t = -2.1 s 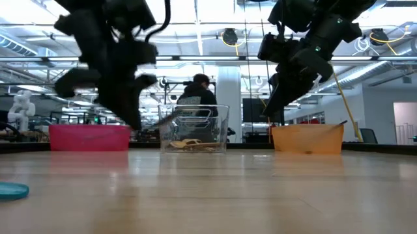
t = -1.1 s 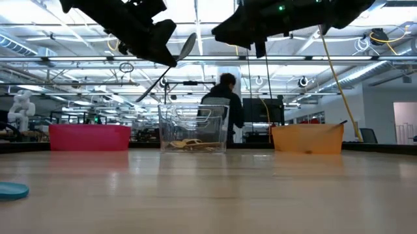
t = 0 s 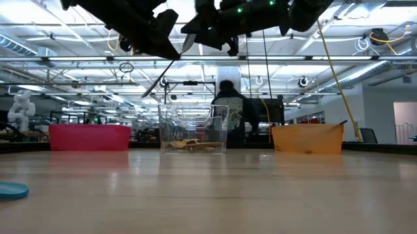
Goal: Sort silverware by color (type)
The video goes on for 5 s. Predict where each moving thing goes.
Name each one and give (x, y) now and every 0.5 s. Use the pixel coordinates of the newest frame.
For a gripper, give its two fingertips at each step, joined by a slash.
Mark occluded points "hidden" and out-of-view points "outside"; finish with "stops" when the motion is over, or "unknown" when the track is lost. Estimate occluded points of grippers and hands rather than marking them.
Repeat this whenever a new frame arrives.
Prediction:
metal spoon: (171, 63) (182, 61) (207, 55) (291, 77) (262, 62) (242, 55) (234, 49) (228, 44) (225, 40) (221, 38) (220, 39)
robot's left gripper: (178, 57)/(179, 57) (180, 54)/(181, 54) (188, 48)/(191, 47) (213, 31)/(211, 26) (229, 55)/(229, 50) (231, 54)/(231, 48) (231, 57)/(231, 47) (231, 60)/(232, 54) (232, 52)/(232, 52) (225, 59)/(225, 58) (223, 59)/(223, 59)
robot's right gripper: (182, 31)/(189, 39) (186, 37)/(186, 37) (202, 29)/(202, 29) (262, 39)/(262, 39) (245, 19)/(245, 19) (230, 12)/(230, 12) (225, 9)/(225, 9) (223, 2)/(223, 2) (224, 4)/(224, 6) (229, 18)/(234, 23) (214, 37)/(223, 43)

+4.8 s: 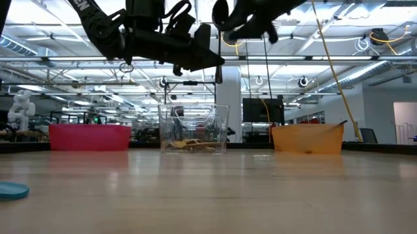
metal spoon: (220, 39) (220, 38) (220, 33) (225, 30) (247, 37) (280, 60) (308, 84) (318, 105) (315, 122) (312, 133) (311, 135)
robot's left gripper: (223, 60)/(223, 59) (223, 60)/(223, 60) (224, 51)/(224, 51) (226, 47)/(229, 44) (220, 51)/(226, 47) (204, 61)/(210, 60) (186, 62)/(192, 64) (169, 61)/(175, 63) (163, 63)/(169, 65) (162, 64)/(168, 66) (161, 67)/(168, 70)
robot's right gripper: (223, 27)/(230, 35) (217, 34)/(225, 38) (217, 31)/(219, 32) (218, 30)/(218, 31) (241, 31)/(241, 31) (264, 64)/(264, 65) (305, 89)/(305, 89) (312, 113)/(313, 113) (315, 127)/(316, 127) (306, 131)/(306, 131) (306, 131)/(311, 133)

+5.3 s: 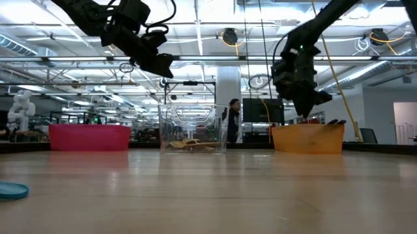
robot's left gripper: (167, 74)/(173, 76) (180, 75)/(185, 75) (157, 59)/(157, 51) (85, 31)/(68, 5) outside outside outside outside outside outside outside
robot's right gripper: (304, 118)/(309, 120) (276, 73)/(279, 76) (266, 30)/(266, 34) (267, 24)/(266, 31) outside/(268, 9) outside outside outside outside outside outside

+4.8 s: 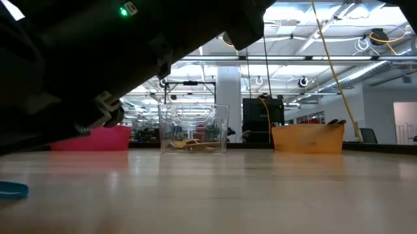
teal plastic utensil: (10, 191) (14, 188) (16, 184) (62, 153) (165, 75) (205, 25) hidden hidden hidden hidden hidden
robot's right gripper: outside outside outside (81, 166)/(83, 164) (187, 82)/(187, 82) (201, 16)/(201, 18) outside outside outside outside outside

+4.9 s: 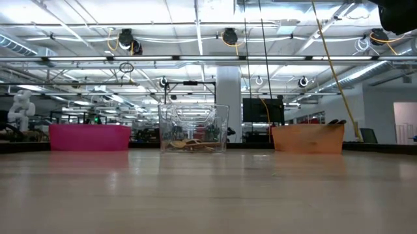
teal plastic utensil: hidden hidden hidden hidden (152, 47) (113, 81) (98, 112) hidden hidden hidden hidden
robot's left gripper: outside outside outside outside (158, 47)/(158, 47) (112, 80)/(112, 80) (96, 109)/(96, 109) (93, 126)/(93, 126) (99, 130)/(98, 130) (100, 131)/(100, 131) (94, 133)/(94, 133)
robot's right gripper: outside outside outside outside (241, 32)/(247, 35) (227, 70)/(230, 70) (228, 88)/(230, 87) (229, 95)/(232, 94) (229, 95)/(232, 94) (231, 99)/(234, 98) (232, 100)/(234, 99)

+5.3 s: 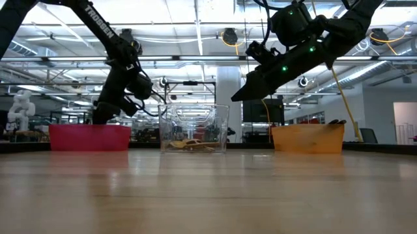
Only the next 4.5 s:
robot's left gripper: (95, 133)/(95, 134) (112, 119)/(112, 120) (156, 64)/(156, 64) (168, 8)/(167, 7) outside outside (136, 14)/(135, 12) (106, 29)/(104, 27) (94, 34)/(92, 33) (95, 40)/(94, 38)
robot's right gripper: (232, 100)/(234, 99) (226, 90)/(229, 89) (222, 88)/(224, 89) (217, 46)/(215, 50) (258, 7)/(253, 11) (297, 20)/(291, 24) (303, 29)/(296, 33) (314, 35)/(308, 38) (336, 26)/(328, 29) (341, 34)/(333, 36)

